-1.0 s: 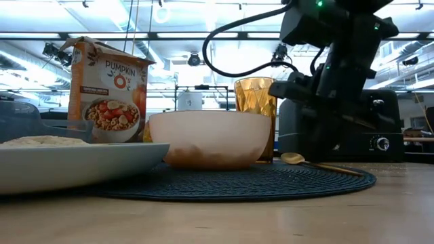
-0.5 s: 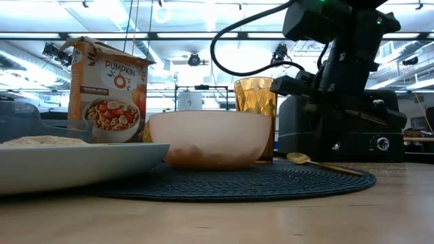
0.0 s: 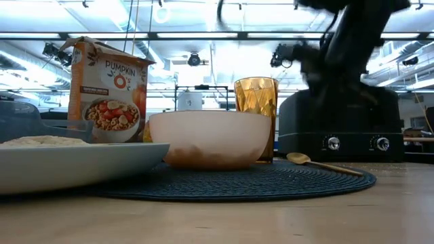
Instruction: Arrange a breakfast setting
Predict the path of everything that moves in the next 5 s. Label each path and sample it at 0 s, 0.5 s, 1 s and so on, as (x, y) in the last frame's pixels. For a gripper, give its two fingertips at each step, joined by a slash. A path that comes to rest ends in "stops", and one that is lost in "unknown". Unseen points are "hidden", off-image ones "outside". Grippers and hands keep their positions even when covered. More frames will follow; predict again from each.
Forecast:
robot's left gripper: outside outside outside outside outside (156, 9)/(156, 8) (124, 35)/(124, 34) (115, 51)/(115, 50) (119, 66)/(119, 66) stops
robot's right gripper: (312, 135)/(315, 136) outside outside outside outside outside outside (350, 32)/(350, 33) (335, 55)/(334, 56) (336, 67)/(335, 68) (336, 67)/(335, 68)

